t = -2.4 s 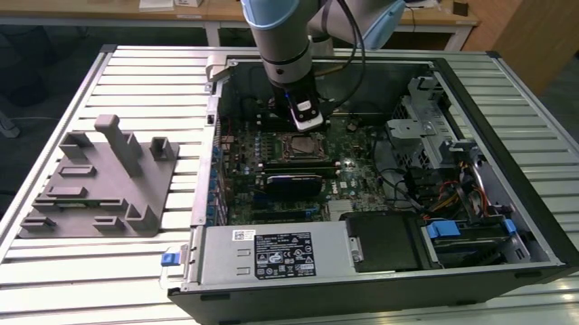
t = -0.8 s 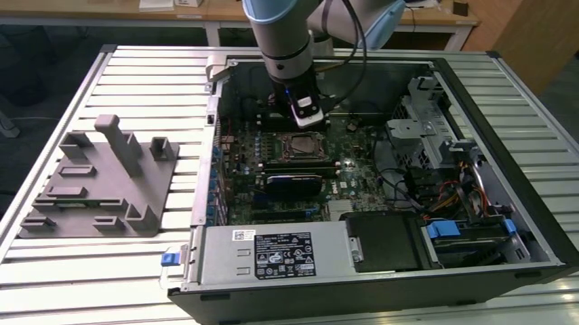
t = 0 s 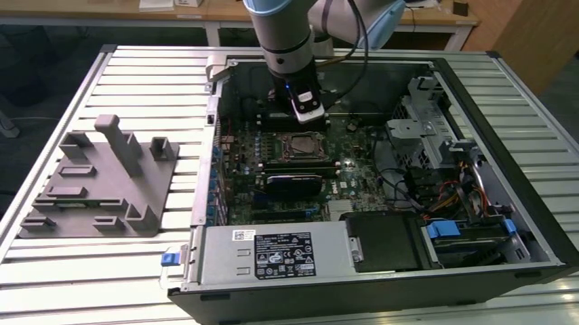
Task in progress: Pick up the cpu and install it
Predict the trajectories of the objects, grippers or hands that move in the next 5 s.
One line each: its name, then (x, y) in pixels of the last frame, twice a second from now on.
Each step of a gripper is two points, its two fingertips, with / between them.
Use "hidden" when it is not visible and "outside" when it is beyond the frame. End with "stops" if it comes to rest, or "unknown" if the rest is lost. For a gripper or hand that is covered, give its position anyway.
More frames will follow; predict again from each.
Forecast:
gripper: (306, 124)/(306, 123) (306, 124)/(306, 124) (306, 125)/(305, 125) (306, 128)/(305, 128) (305, 131)/(305, 131) (305, 134)/(304, 134) (303, 137)/(303, 137) (303, 139)/(303, 139) stops

